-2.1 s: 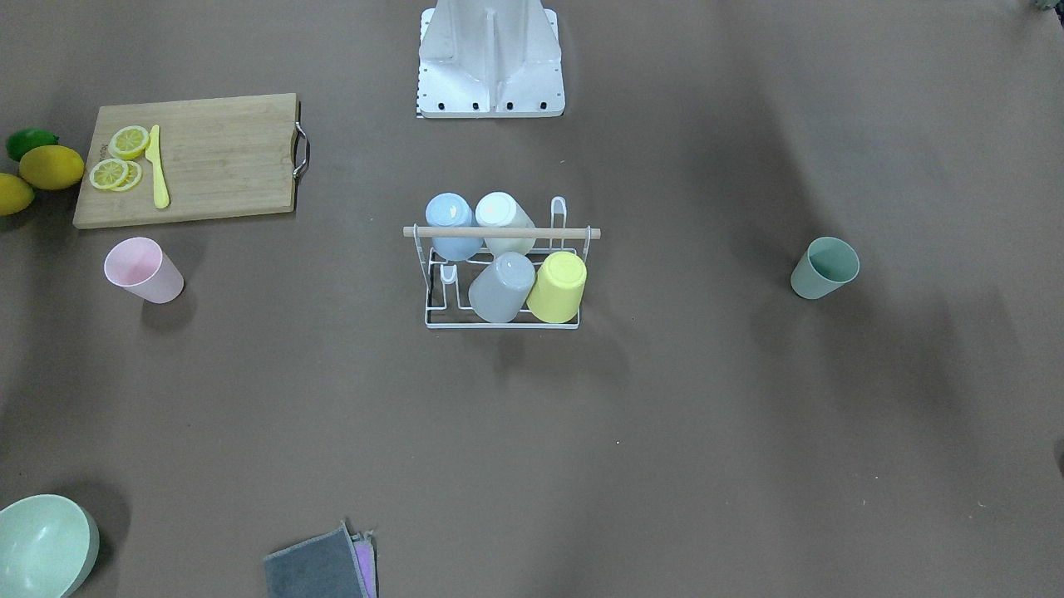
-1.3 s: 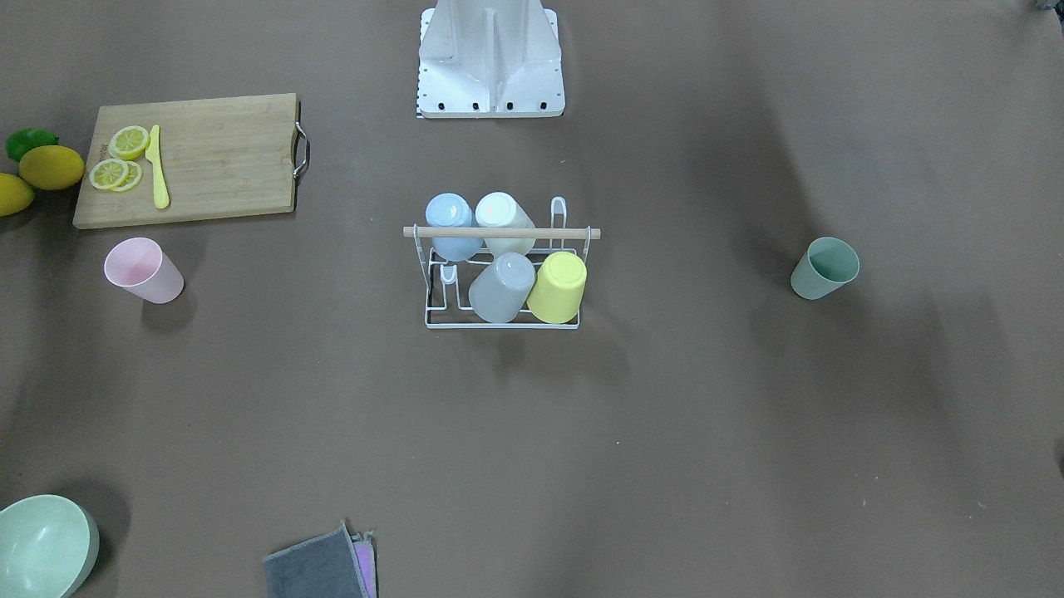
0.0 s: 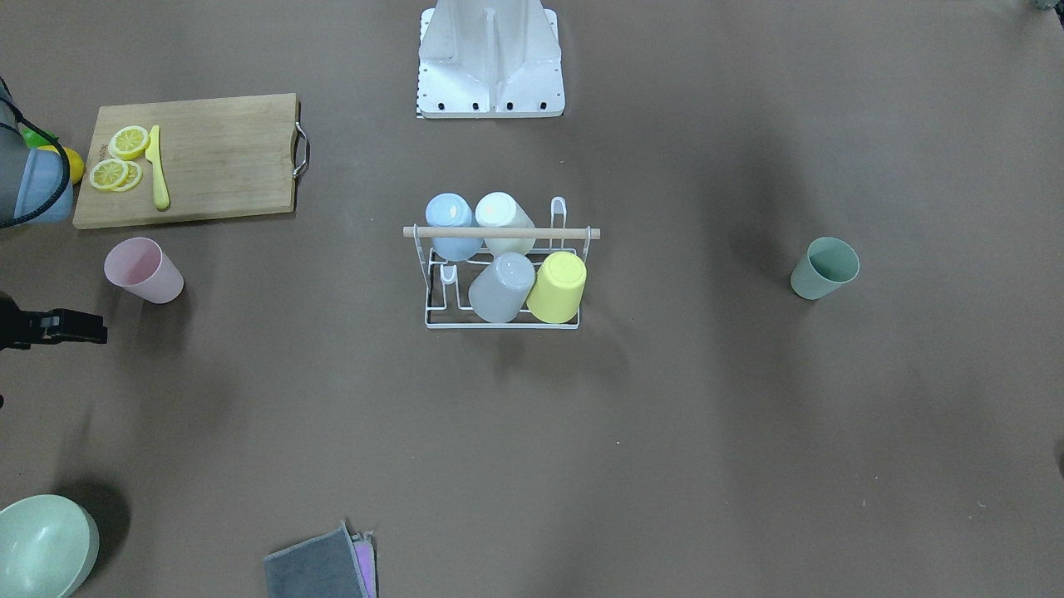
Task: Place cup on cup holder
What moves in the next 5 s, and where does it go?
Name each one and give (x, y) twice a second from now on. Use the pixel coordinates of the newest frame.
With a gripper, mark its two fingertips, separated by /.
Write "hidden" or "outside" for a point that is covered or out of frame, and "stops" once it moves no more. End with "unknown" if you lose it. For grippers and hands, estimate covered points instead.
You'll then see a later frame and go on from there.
robot's left gripper: outside outside outside outside outside/(1059, 365) (1036, 364)/(959, 380) (946, 344)/(879, 361) (902, 320)/(838, 333) (890, 303)/(829, 311) (880, 289)/(821, 296) (868, 286)/(810, 293)
robot's right gripper: (104, 336)/(34, 341) (155, 353)/(87, 356) (176, 344)/(110, 351) (172, 315)/(107, 322) (167, 303)/(104, 305) (170, 300)/(110, 300) (183, 294)/(124, 294) (188, 288)/(129, 286) (194, 275)/(140, 274) (187, 268)/(143, 268) (177, 281)/(133, 282)

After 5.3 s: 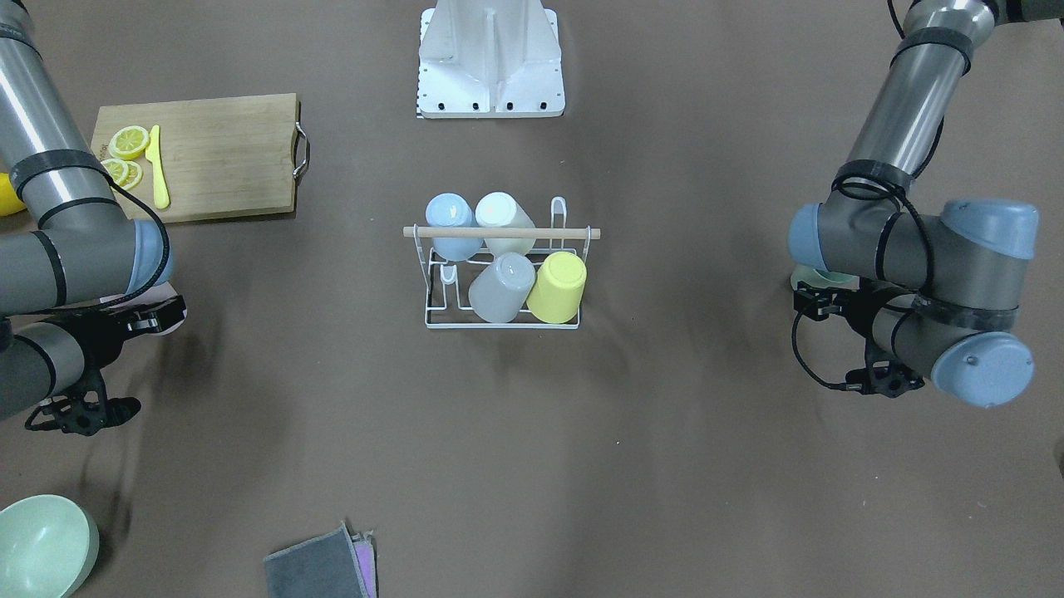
pink cup: (151, 302) (183, 328) (211, 348) (169, 268) (128, 189) (114, 182) (115, 188) (165, 190) (214, 192) (260, 207) (304, 228)
green cup: (825, 267) hidden hidden hidden (878, 309) (922, 351) (963, 394) (947, 393) (930, 392) (844, 341) (723, 265)
robot's left gripper: (859, 281)/(801, 287) (854, 270)/(798, 276) (843, 260)/(798, 265) (838, 261)/(798, 267) (877, 306)/(836, 315) (931, 356)/(891, 369) (993, 415)/(955, 427) (1049, 463)/(1011, 463) (1009, 452)/(962, 432) (850, 363)/(795, 329) (711, 269)/(658, 238)
robot's right gripper: (181, 302)/(139, 309) (213, 345)/(179, 372) (238, 323)/(221, 371) (201, 223)/(211, 280) (130, 147)/(161, 204) (106, 155)/(143, 201) (102, 155)/(138, 191) (144, 155)/(179, 185) (205, 160)/(238, 188) (251, 186)/(283, 217) (300, 210)/(331, 247)

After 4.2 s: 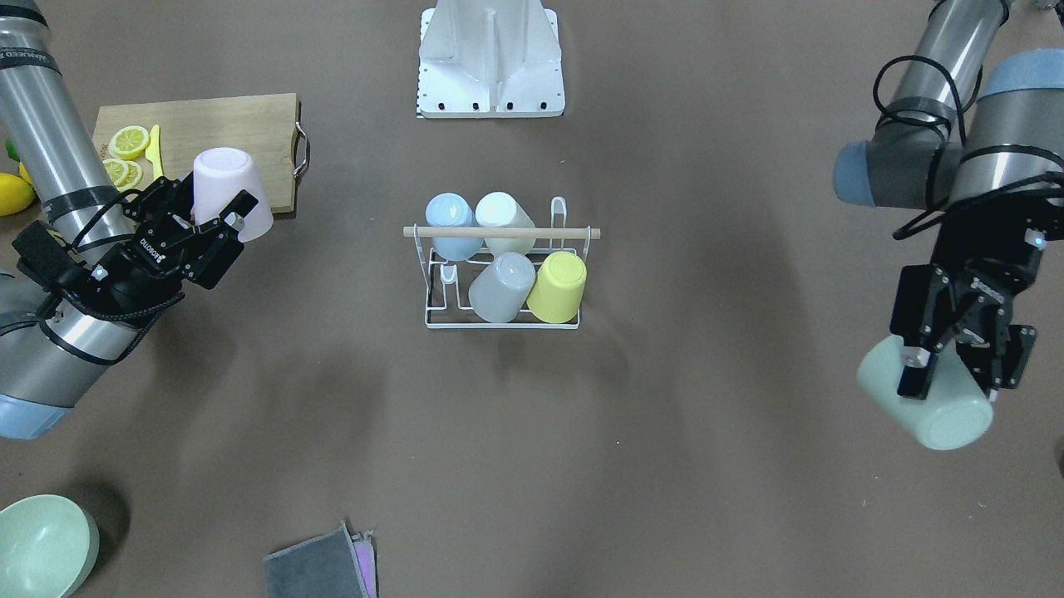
pink cup: (231, 193) (275, 214) (319, 235) (356, 248) (386, 253) (407, 247) (427, 239) (446, 231) (450, 263) (449, 289) (449, 289)
green cup: (924, 392) (803, 316) (682, 239) (605, 192) (571, 173) (565, 174) (565, 179) (565, 185) (567, 189) stops
robot's left gripper: (963, 431)/(912, 405) (800, 325)/(744, 289) (677, 250)/(627, 222) (619, 207)/(572, 182) (587, 194)/(542, 169) (579, 203)/(535, 180) (584, 205)/(539, 183) (585, 209)/(540, 187) (587, 215)/(543, 194) stops
robot's right gripper: (218, 166)/(251, 195) (267, 195)/(299, 228) (315, 213)/(347, 250) (351, 218)/(383, 254) (381, 225)/(412, 261) (416, 219)/(448, 255) (436, 211)/(468, 245) (444, 206)/(476, 240) (436, 202)/(480, 248) (397, 222)/(438, 273) (313, 206)/(354, 268)

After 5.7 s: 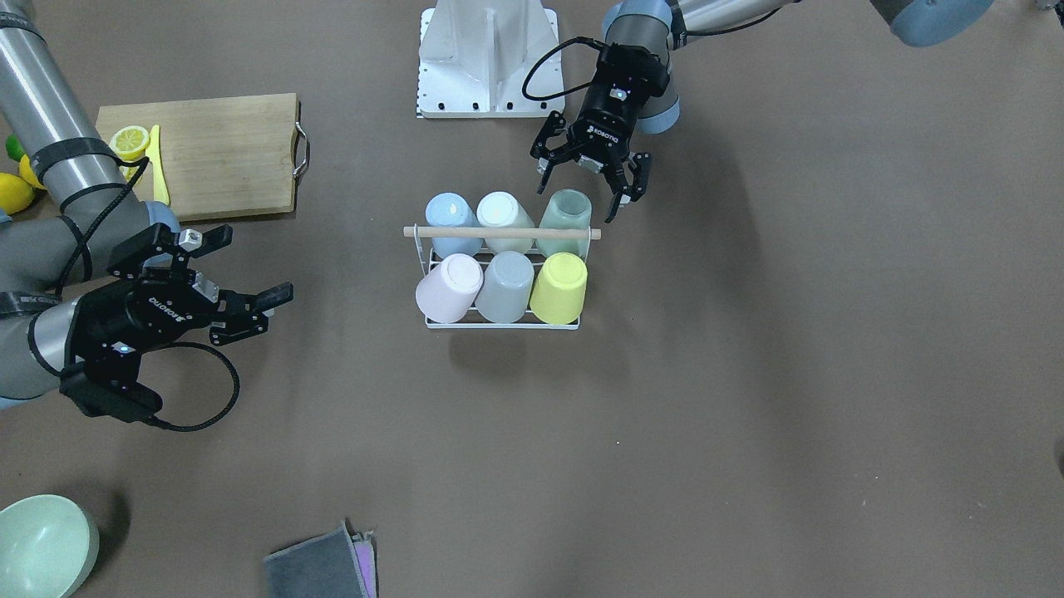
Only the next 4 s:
robot's left gripper: (606, 222)/(543, 196) (658, 255)/(585, 236) (786, 353)/(703, 348) (936, 401)/(855, 401) (1047, 400)/(970, 401) outside/(1033, 354) outside/(1040, 280) outside/(1048, 227) outside/(1036, 224)
robot's right gripper: (236, 239)/(292, 290) (284, 291)/(302, 299) (309, 268)/(286, 259) (230, 227)/(184, 234) (139, 210)/(90, 243) (59, 200)/(8, 239) outside outside outside

